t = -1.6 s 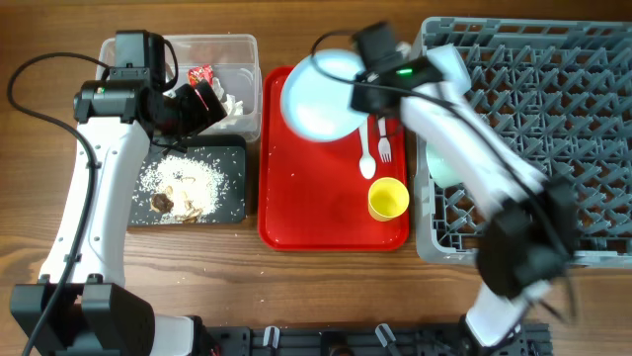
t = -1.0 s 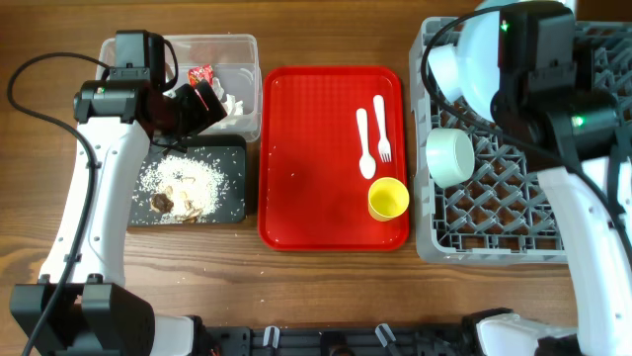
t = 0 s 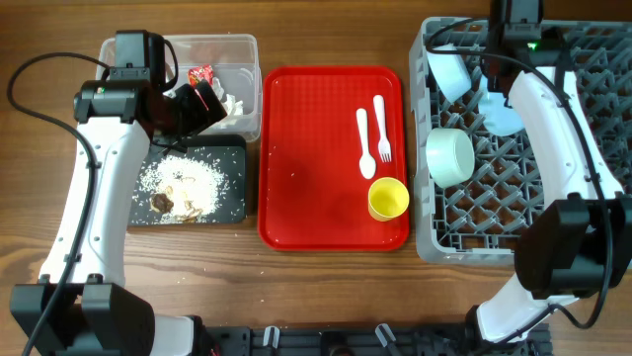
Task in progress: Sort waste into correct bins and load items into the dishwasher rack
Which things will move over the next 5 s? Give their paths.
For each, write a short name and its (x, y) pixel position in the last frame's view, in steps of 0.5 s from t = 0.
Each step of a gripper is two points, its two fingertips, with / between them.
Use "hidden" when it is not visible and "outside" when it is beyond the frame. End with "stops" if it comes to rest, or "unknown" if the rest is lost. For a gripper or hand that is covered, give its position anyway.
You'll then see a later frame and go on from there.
yellow cup: (388, 199) (388, 199) (388, 199) (388, 199) (388, 199) (388, 199) (381, 194) (361, 166) (344, 139) (355, 150) (354, 142)
robot's left gripper: (176, 139)/(220, 112) (176, 139)/(220, 112) (176, 139)/(220, 112) (178, 140)/(221, 113) (252, 153)/(290, 137) (351, 194)/(389, 194) (359, 202)/(368, 201) (350, 165)/(350, 165) (342, 151)/(342, 150) (355, 161)/(355, 160) (354, 153)/(354, 153)
robot's right gripper: (542, 63)/(570, 51) (520, 66)/(585, 57) (414, 85)/(456, 81) (409, 122)/(451, 128) (479, 125)/(530, 143) (480, 131)/(532, 149) (480, 132)/(532, 150) (447, 134)/(491, 145) (401, 154)/(406, 136) (372, 150)/(377, 130) (361, 152)/(366, 137)

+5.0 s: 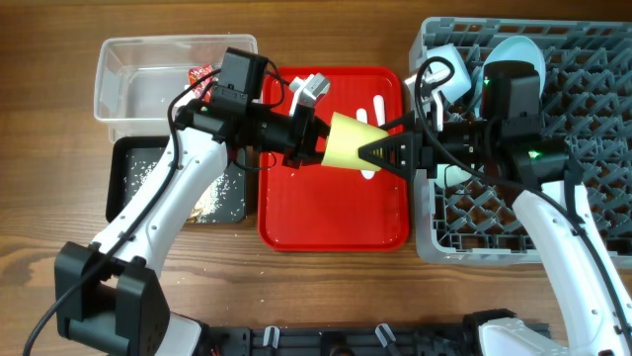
yellow cup: (354, 142) (355, 140) (357, 137) (398, 139) (441, 141) (491, 150) (527, 164) (518, 166) (511, 171) stops
robot's left gripper: (354, 153)/(354, 153) (354, 152)/(354, 152) (351, 156)/(356, 148) (351, 156)/(357, 147) (329, 159)/(345, 150) (244, 162)/(284, 154) (234, 161)/(280, 153) stops
robot's right gripper: (361, 152)/(366, 137) (361, 151)/(366, 138) (367, 139)/(373, 129) (420, 114)/(430, 116) (446, 126)/(470, 136) (500, 135)/(534, 149) (526, 146)/(561, 163) (516, 147)/(548, 163) (507, 144)/(544, 163) (509, 127)/(551, 149) (458, 104)/(499, 117)

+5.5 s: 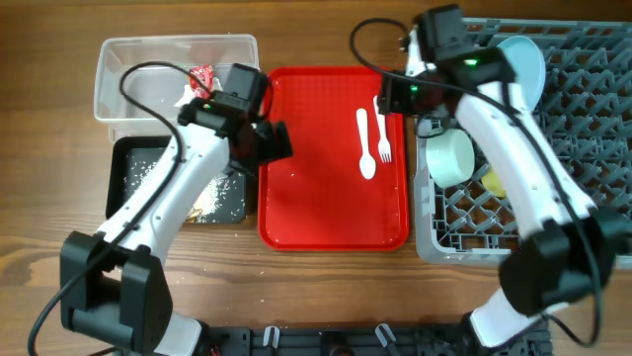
white plastic fork: (381, 129) (381, 129) (382, 128) (382, 128) (391, 115) (483, 113) (546, 135) (529, 135) stops
robot's left gripper: (239, 164)/(284, 150) (208, 167)/(250, 142) stops
robot's right gripper: (379, 101)/(409, 104) (374, 124)/(393, 125) (378, 134)/(393, 134) (384, 133)/(386, 133) (387, 127)/(390, 127) (526, 101)/(529, 103) (545, 127)/(553, 139) (499, 101)/(523, 121) (367, 129)/(404, 132) (365, 152)/(386, 155) (363, 160)/(382, 162)

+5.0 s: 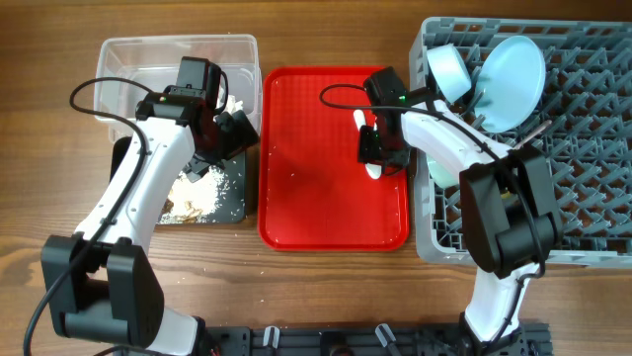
light blue plate: (510, 84) (510, 84) (510, 84) (510, 84) (508, 84) (497, 83) stops
white plastic spoon: (367, 144) (368, 146) (374, 138) hidden (563, 149) (553, 158) stops
robot's right gripper: (363, 159)/(382, 162) (368, 163)/(369, 163) (380, 136)/(382, 136) (565, 121)/(566, 123) (554, 115)/(570, 150) (521, 103)/(548, 138) (505, 162)/(562, 173) (512, 164)/(574, 175) (458, 171)/(517, 160) (445, 181)/(498, 173) (442, 184)/(494, 177)

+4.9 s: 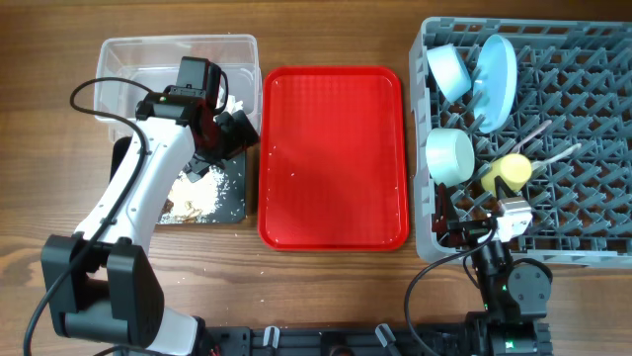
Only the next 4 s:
robot's left gripper: (209, 167)/(250, 142) (206, 169)/(248, 144) (148, 120)/(206, 110) (152, 162)/(207, 166) (168, 181)/(219, 187) (174, 183)/(223, 189) stops

